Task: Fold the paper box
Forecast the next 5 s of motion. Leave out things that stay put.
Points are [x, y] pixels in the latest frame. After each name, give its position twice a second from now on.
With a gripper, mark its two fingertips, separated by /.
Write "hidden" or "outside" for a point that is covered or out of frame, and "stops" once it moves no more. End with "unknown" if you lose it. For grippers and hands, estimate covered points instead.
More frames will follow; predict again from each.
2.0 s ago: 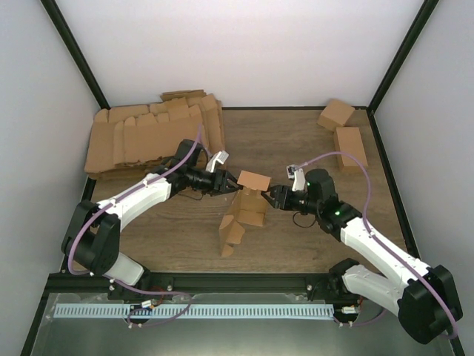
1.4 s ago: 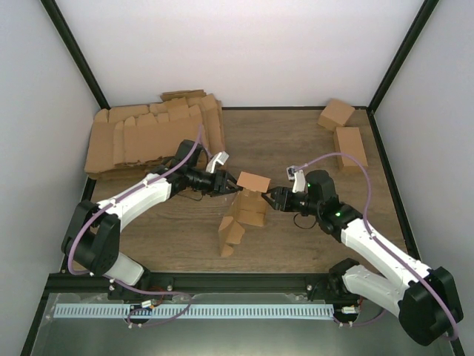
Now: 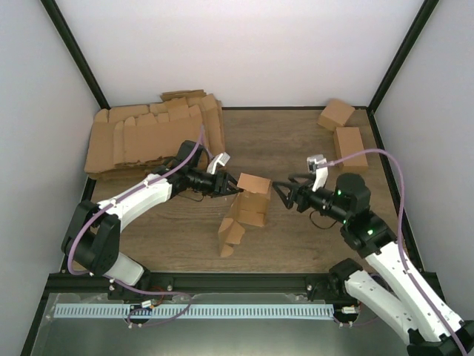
robot's right gripper: [273, 183]/[289, 176] [252, 166]/[266, 151] [246, 189]/[254, 172] [249, 190]/[257, 174] [248, 186]/[259, 164] [252, 181]/[261, 165] [252, 194]/[259, 180] [252, 194]/[259, 181] [250, 203]/[256, 189] [248, 204]/[255, 188] [251, 198]/[256, 186]

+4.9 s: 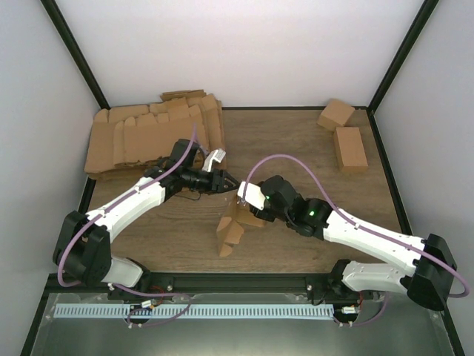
brown cardboard box: [244, 212] [252, 205] [253, 200] [252, 202] [251, 204] [241, 208] [239, 210] [238, 211] [238, 213] stops
robot's left gripper: [233, 186]/[239, 185] [230, 181]/[238, 180] [203, 147]/[214, 148] [210, 177]/[220, 176] [214, 178]/[224, 177] [215, 178]/[225, 178] [207, 160]/[218, 161] [197, 156]/[211, 158] [198, 171]/[215, 176] [193, 180]/[213, 183] [184, 178]/[207, 178]
robot's right gripper: [250, 199]/[255, 186] [256, 186]/[257, 183] [263, 173]/[263, 173] [254, 187]/[260, 177] [251, 193]/[255, 179] [253, 182]/[254, 179] [256, 183]/[256, 182] [257, 193]/[258, 193] [258, 215]/[259, 214] [263, 217]/[264, 217] [260, 219]/[267, 217]

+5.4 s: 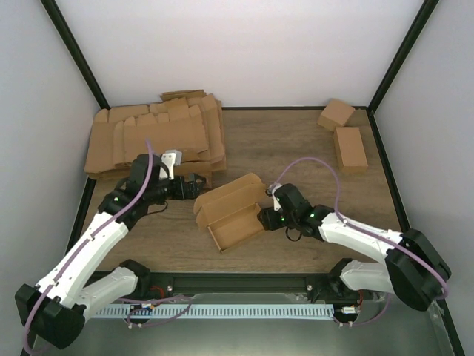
robot's left gripper: [182, 179]/[205, 180] [180, 185]/[204, 185] [177, 195]/[200, 193] [177, 201]/[200, 197] [177, 201]/[200, 197] [180, 203]/[202, 199] [184, 206]/[205, 202] [188, 205]/[208, 202] [192, 209]/[210, 206] [197, 208]/[212, 206] [202, 205]/[212, 204]
robot's right gripper: [257, 217]/[272, 212] [256, 212]/[280, 206] [259, 222]/[274, 216] [263, 216]/[268, 214] [266, 215]/[267, 215] [263, 216]/[273, 215] [260, 206]/[276, 202] [263, 197]/[286, 191] [259, 188]/[282, 182] [260, 186]/[276, 179] [261, 187]/[271, 183]

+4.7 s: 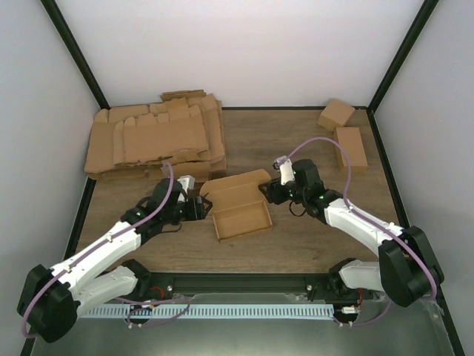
brown cardboard box: [238, 205] [238, 210] [238, 211] [239, 212] [240, 212] [240, 212] [243, 213] [245, 212] [245, 215] [246, 217] [245, 219]
robot's left gripper: [199, 205]/[212, 204] [203, 204]/[213, 204] [205, 203]/[214, 203] [206, 202]/[214, 202] [210, 205]/[218, 205] [208, 204]/[216, 203] [213, 206]/[220, 204] [216, 206]/[223, 204] [215, 214]/[221, 212] stops
robot's right gripper: [259, 187]/[273, 181] [262, 187]/[271, 184] [263, 190]/[271, 187] [263, 191]/[270, 188] [261, 197]/[267, 195] [264, 202]/[271, 200] [264, 203]/[269, 202] [263, 202]/[268, 202] [265, 209]/[269, 209] [266, 212]/[271, 211] [267, 209]/[282, 207]

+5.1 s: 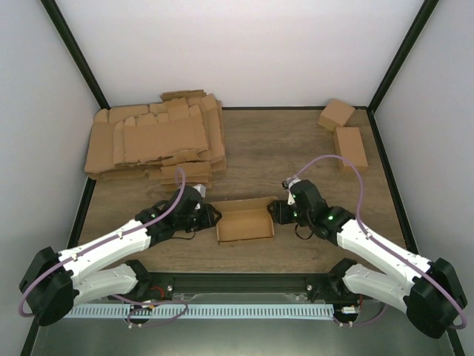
robot's left gripper: [215, 217]/[221, 215] [216, 217]/[222, 215] [220, 218]/[226, 215] [218, 224]/[224, 222] [220, 223]/[225, 221] [202, 225]/[225, 220] [205, 196]/[228, 203] [230, 197]/[245, 210] [236, 197]/[249, 211] [241, 202]/[252, 214] [245, 212]/[254, 222]
robot's right gripper: [268, 207]/[283, 205] [270, 203]/[274, 203] [267, 206]/[269, 206] [268, 214]/[269, 214] stops

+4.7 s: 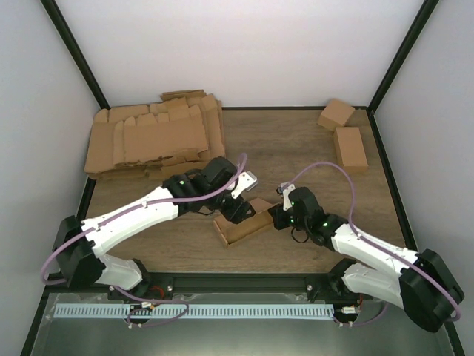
robot's left gripper: [243, 201]/[254, 213] [243, 218]/[253, 228] [247, 221]/[256, 228] [246, 224]/[255, 231] [244, 223]/[254, 230] [222, 209]/[242, 216] [204, 233]/[225, 233] [209, 235]/[224, 233] [209, 229]/[221, 226] [213, 218]/[225, 216] [214, 202]/[234, 199]
robot's right gripper: [269, 210]/[270, 210] [267, 213]/[271, 212] [268, 221]/[279, 220] [274, 212]/[292, 215] [270, 197]/[290, 197] [265, 191]/[283, 188] [257, 199]/[272, 196] [258, 208]/[271, 205] [258, 208]/[269, 206] [258, 212]/[269, 209] [255, 218]/[273, 214]

